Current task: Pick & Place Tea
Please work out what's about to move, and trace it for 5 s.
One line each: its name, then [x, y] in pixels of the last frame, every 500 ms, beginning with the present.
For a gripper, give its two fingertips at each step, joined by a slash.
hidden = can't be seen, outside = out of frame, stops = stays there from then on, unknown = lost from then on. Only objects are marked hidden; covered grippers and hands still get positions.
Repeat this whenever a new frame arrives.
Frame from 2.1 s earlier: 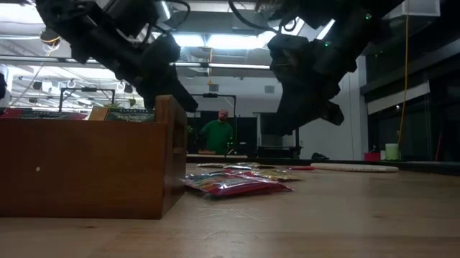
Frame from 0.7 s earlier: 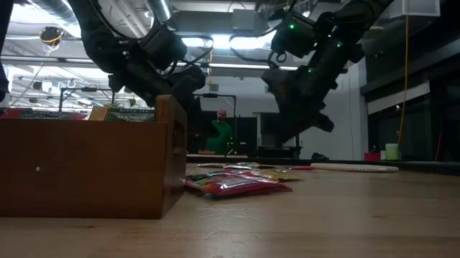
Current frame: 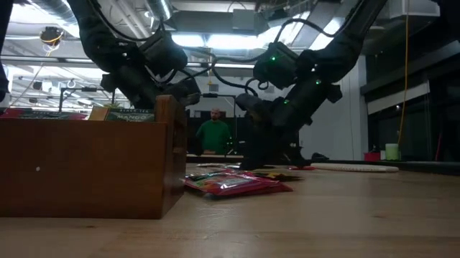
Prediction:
beige tea packet: [219, 172] [215, 171] [214, 169] [214, 162] [209, 143] [198, 103] [196, 92] [197, 99] [196, 103] [196, 101] [194, 97]
robot's left gripper: [202, 154]/[202, 153] [200, 157]/[203, 152] [211, 169]/[218, 160] [213, 167]/[214, 165] [197, 148]/[197, 148] [184, 101]/[184, 101] [184, 97]/[185, 96] [186, 95]/[187, 92] [193, 85]/[194, 76] [191, 87]/[191, 79] [190, 82]/[190, 82]
robot's right gripper: [243, 175]/[243, 176] [237, 171]/[237, 172] [236, 170]/[236, 170] [231, 165]/[231, 165] [220, 152]/[224, 158] [200, 111]/[203, 121] [197, 101]/[197, 103] [201, 111]/[201, 112] [202, 117]/[202, 117] [199, 110]/[199, 111] [197, 106]/[198, 108]

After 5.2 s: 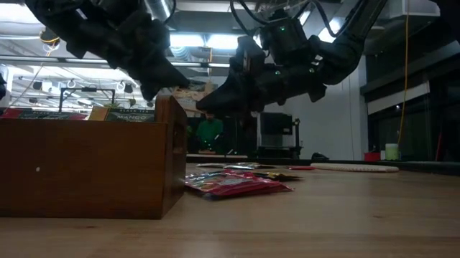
beige tea packet: [194, 96] [115, 68] [36, 39] [1, 57] [1, 109] [1, 115] hidden hidden hidden hidden hidden
yellow and red tea packet: [273, 176] [273, 176] [273, 176] [273, 176] [273, 176] [273, 176] [273, 176] [273, 176] [273, 176] [267, 175] [254, 171]
wooden tea box: [88, 159] [88, 159] [88, 159] [88, 159] [97, 160] stops
robot's left gripper: [188, 84]/[188, 84] [136, 39]/[136, 39] [44, 21]/[43, 21] outside outside outside [13, 57]/outside [115, 70]/[113, 62] [146, 104]/[147, 99] [174, 118]/[176, 113] [179, 136]/[181, 130]
robot's right gripper: [198, 107]/[198, 109] [202, 117]/[202, 120] [197, 118]/[198, 121] [195, 118]/[196, 121] [195, 118]/[196, 121] [195, 118]/[196, 121] [206, 126]/[206, 130] [238, 126]/[238, 127] [281, 157]/[281, 157] [282, 182]/[282, 182] [260, 174]/[260, 174]

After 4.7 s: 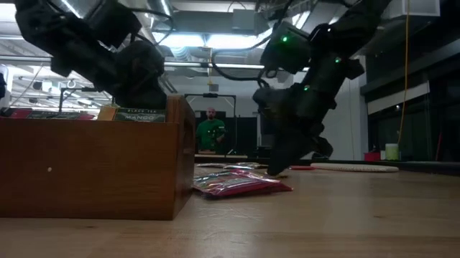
beige tea packet: [214, 166] [214, 166] [214, 166] [212, 166] [207, 169] [204, 170] [204, 170] [202, 168] [194, 156] [160, 113] [113, 70]
yellow and red tea packet: [263, 174] [247, 168] [244, 168] stops
robot's left gripper: [179, 122]/[180, 116] [181, 140]/[183, 135] [181, 141]/[183, 136] [185, 137]/[187, 132] [186, 136]/[188, 130] [174, 150]/[180, 138] [184, 171]/[194, 158] [192, 174]/[199, 165] [191, 171]/[191, 171] [162, 136]/[162, 136] [112, 57]/[112, 57]
robot's right gripper: [277, 186]/[277, 186] [259, 167]/[259, 167] [230, 151]/[230, 151] [237, 185]/[237, 185] [233, 188]/[233, 188] [227, 183]/[227, 183] [226, 182]/[226, 182] [226, 181]/[226, 181] [223, 179]/[224, 180] [217, 174]/[220, 177] [214, 171]/[218, 175]

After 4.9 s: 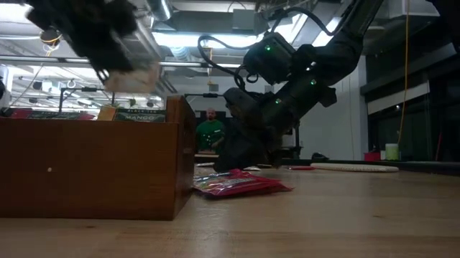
beige tea packet: [132, 79] [56, 42] hidden [2, 77] [5, 82] hidden hidden hidden hidden hidden hidden
yellow and red tea packet: [240, 168] [240, 168] [240, 168] [240, 168] [240, 168] [240, 168] [240, 168] [240, 168] [240, 168] [237, 168] [223, 169]
robot's left gripper: [128, 70]/[128, 70] [35, 26]/[35, 26] outside outside outside outside [59, 77]/[50, 67] [133, 80]/[132, 74] [169, 118]/[171, 115] [188, 127]/[189, 123] [186, 130]/[187, 127]
robot's right gripper: [214, 172]/[218, 175] [213, 170]/[217, 174] [212, 170]/[217, 174] [211, 170]/[216, 174] [211, 169]/[216, 173] [211, 169]/[216, 173] [196, 132]/[200, 135] [244, 134]/[244, 134] [259, 147]/[259, 147] [245, 165]/[246, 165] [211, 169]/[212, 169]

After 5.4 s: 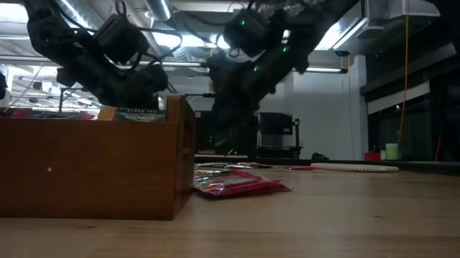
yellow and red tea packet: [212, 170] [212, 170] [212, 170] [212, 170] [210, 169] [208, 168] [204, 161] [211, 137] [215, 111] [208, 91] [207, 85]
robot's left gripper: [177, 142]/[178, 140] [182, 153]/[182, 153] [175, 182]/[175, 182] [178, 180]/[178, 180] [178, 180]/[178, 180] [174, 172]/[174, 171] [162, 144]/[167, 137] [171, 134]/[183, 117] [202, 85]/[208, 64] [200, 87]/[206, 67] [199, 87]/[205, 68]
robot's right gripper: [202, 135]/[202, 135] [217, 142]/[217, 142] [234, 162]/[236, 164] [229, 161]/[242, 171] [217, 166]/[226, 175] [223, 173]/[223, 173] [214, 159]/[214, 160] [224, 136]/[224, 136] [229, 103]/[229, 103] [220, 84]/[220, 84] [218, 77]/[218, 77]

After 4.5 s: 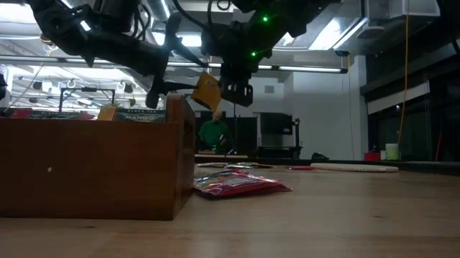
yellow and red tea packet: [208, 91] [207, 85] [204, 80] [202, 77] [202, 77] [200, 77] [197, 75] [194, 71] [189, 77] [186, 80] [183, 80]
robot's left gripper: [200, 87]/[206, 67] [199, 87]/[205, 68] [198, 87]/[205, 68] [197, 88]/[204, 69] [197, 87]/[204, 69] [200, 79]/[201, 77] [202, 79]/[202, 78] [210, 59]/[210, 59] [205, 54]/[205, 54] [202, 56]/[202, 56] [202, 57]/[201, 57]
robot's right gripper: [220, 84]/[220, 84] [218, 77]/[218, 77] [211, 75]/[211, 75] [208, 75]/[208, 75] [208, 75]/[208, 75] [208, 75]/[208, 75] [207, 92]/[212, 82] [228, 104]/[233, 106] [213, 83]/[219, 90] [205, 71]/[207, 76] [206, 73]/[206, 73]

